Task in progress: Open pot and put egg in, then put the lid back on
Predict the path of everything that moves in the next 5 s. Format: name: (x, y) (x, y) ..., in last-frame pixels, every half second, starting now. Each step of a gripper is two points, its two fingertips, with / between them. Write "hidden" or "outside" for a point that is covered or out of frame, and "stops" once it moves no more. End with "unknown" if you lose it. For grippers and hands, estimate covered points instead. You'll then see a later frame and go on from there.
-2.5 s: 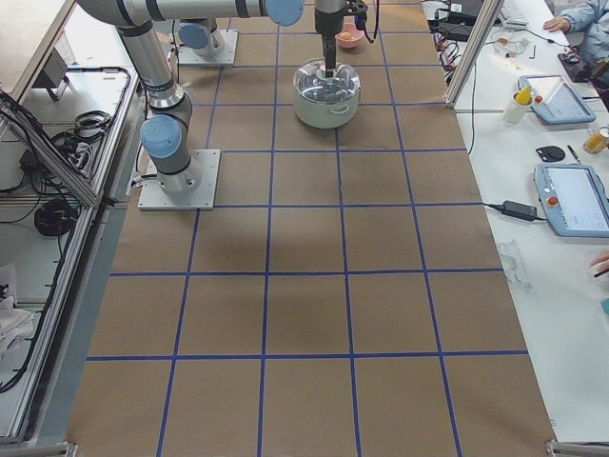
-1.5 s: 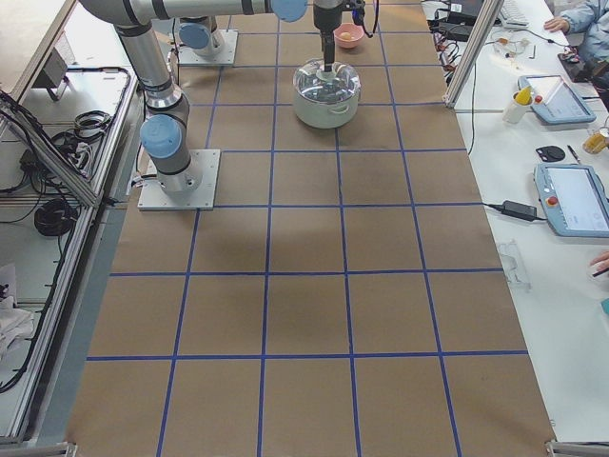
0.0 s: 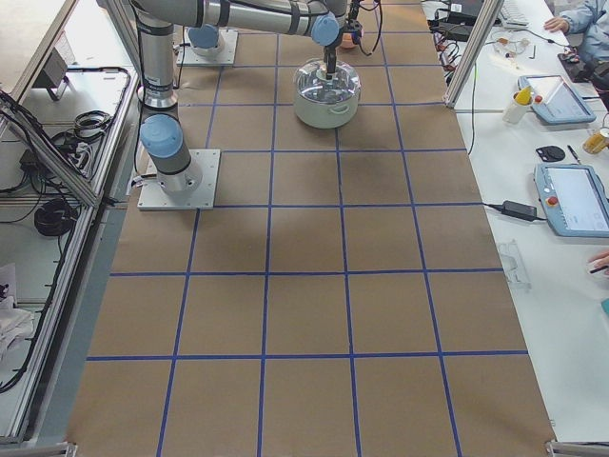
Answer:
glass pot lid: (327, 80) (327, 80) (329, 78) (332, 74) (334, 90) (336, 107) (338, 122) stops
robot gripper: (330, 78)/(329, 70) (330, 76)/(329, 70) (332, 73)/(331, 68) (335, 69)/(334, 64) (338, 85)/(337, 80) (341, 101)/(340, 95) (344, 116)/(343, 109) stops

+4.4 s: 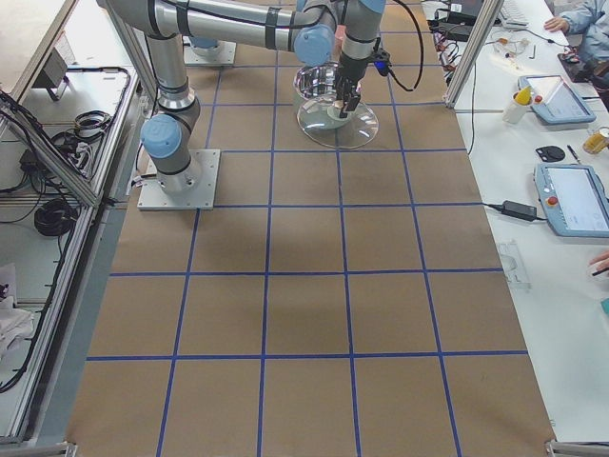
glass pot lid: (338, 122) (338, 122) (338, 122) (338, 122) (338, 122) (338, 122) (337, 112) (334, 84) (330, 73) (327, 68) (327, 75)
robot gripper: (344, 116)/(343, 109) (344, 116)/(343, 109) (344, 116)/(343, 109) (344, 116)/(343, 109) (344, 116)/(343, 109) (344, 116)/(343, 109) (341, 106)/(340, 100) (336, 79)/(335, 73) (333, 68)/(332, 63) (331, 65)/(330, 60) (331, 71)/(330, 66)

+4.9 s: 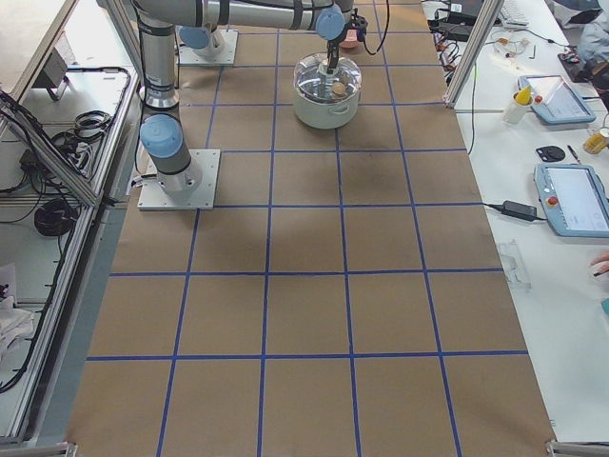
robot gripper: (331, 70)/(330, 66) (331, 73)/(330, 68) (330, 75)/(329, 71) (329, 76)/(328, 71) (329, 76)/(328, 71) (330, 76)/(329, 70) (331, 75)/(330, 70) (337, 75)/(335, 67) (342, 75)/(339, 64) (341, 83)/(335, 66) (340, 78)/(332, 60)

